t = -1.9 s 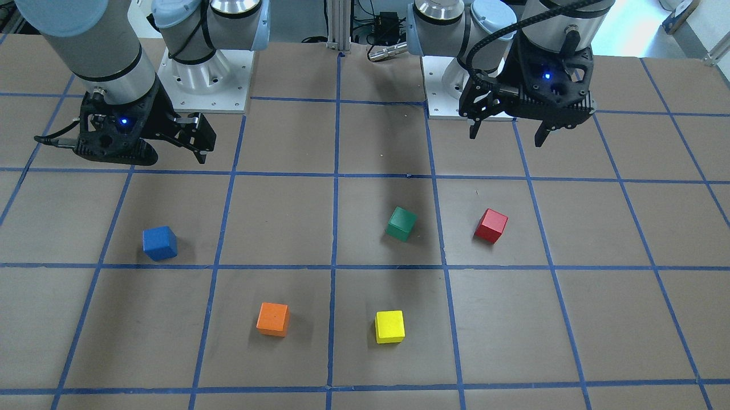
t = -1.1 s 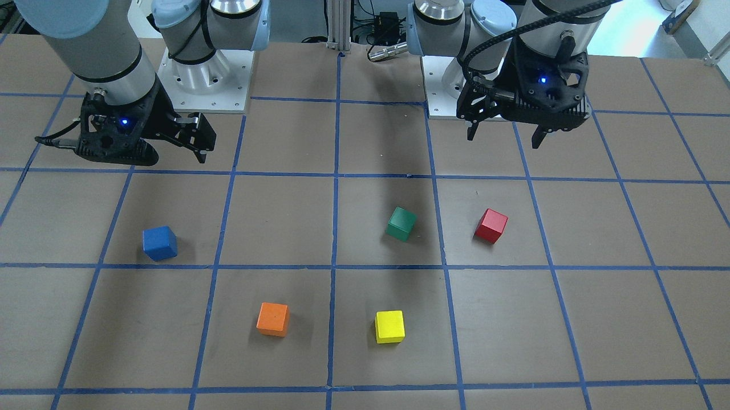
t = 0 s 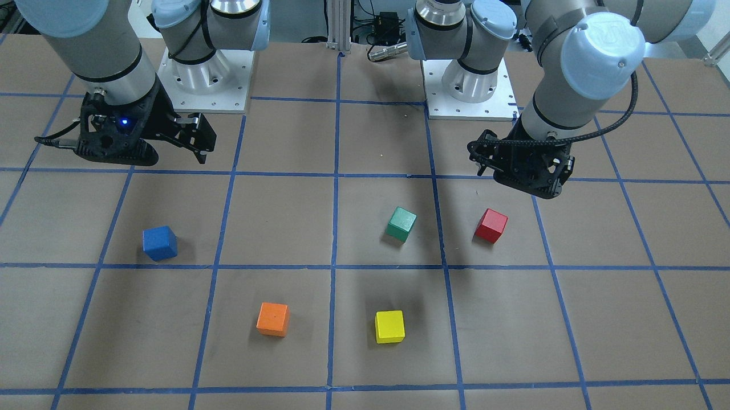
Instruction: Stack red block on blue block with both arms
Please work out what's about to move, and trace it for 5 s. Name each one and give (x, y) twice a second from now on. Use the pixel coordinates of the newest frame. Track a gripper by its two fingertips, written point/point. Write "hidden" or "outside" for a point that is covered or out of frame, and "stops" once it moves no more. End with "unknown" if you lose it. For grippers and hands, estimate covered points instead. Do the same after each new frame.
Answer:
red block: (492, 226) (492, 226) (491, 227) (491, 229) (490, 232) (481, 236) (453, 240) (411, 246) (367, 251) (328, 256) (328, 256)
robot's left gripper: (528, 185)/(481, 170) (523, 204)/(484, 186) (512, 213)/(476, 197) (510, 224)/(475, 210) (504, 228)/(481, 220) (495, 233)/(471, 227) (432, 238)/(406, 234) (372, 238)/(347, 236) (348, 247)/(323, 246) (351, 249)/(321, 248) (407, 250)/(358, 248)
robot's right gripper: (203, 160)/(148, 156) (203, 160)/(148, 156) (203, 160)/(148, 156) (203, 160)/(148, 156) (202, 160)/(147, 156) (202, 160)/(147, 156) (202, 160)/(147, 156) (201, 160)/(146, 156) (203, 163)/(148, 160) (205, 175)/(150, 172) (216, 188)/(163, 187)

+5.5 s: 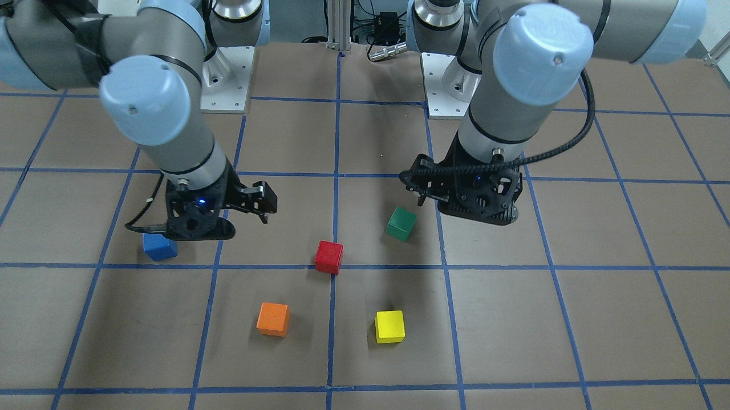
red block: (328, 256) (328, 256) (328, 256) (328, 257) (328, 258) (314, 255) (268, 247) (213, 237) (158, 227) (143, 228) (145, 234)
robot's left gripper: (482, 199)/(429, 188) (512, 145)/(456, 134) (524, 137)/(468, 128) (527, 143)/(471, 134) stops
robot's right gripper: (279, 225)/(230, 226) (330, 248)/(285, 250) (345, 254)/(303, 256) (349, 256)/(308, 256) (342, 254)/(317, 253) (334, 252)/(309, 250) (272, 234)/(245, 233) (208, 219)/(179, 221) (168, 216)/(141, 222) (151, 229)/(124, 238) (157, 237)/(130, 245)

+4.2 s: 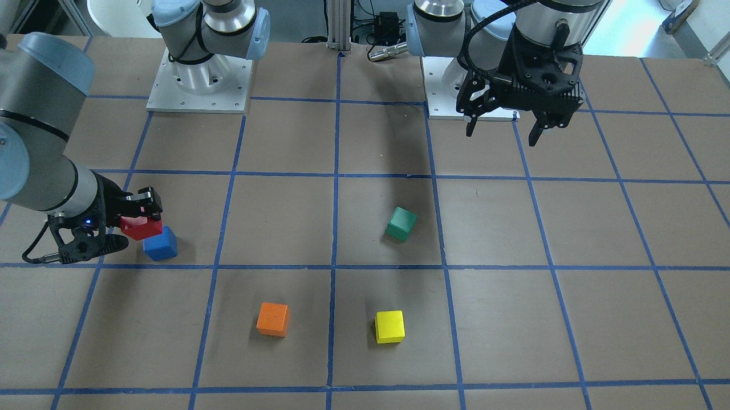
red block: (141, 224) (144, 230) (146, 235) (147, 238) (147, 238) (148, 237) (149, 235) stops
robot's right gripper: (158, 217)/(131, 224) (152, 235)/(125, 243) (159, 235)/(132, 243) (163, 232)/(136, 239) (163, 232)/(137, 239) (160, 231)/(134, 238) (162, 229)/(136, 236) (166, 227)/(138, 235) (169, 225)/(125, 237) (154, 220)/(106, 231) (144, 207)/(88, 216)

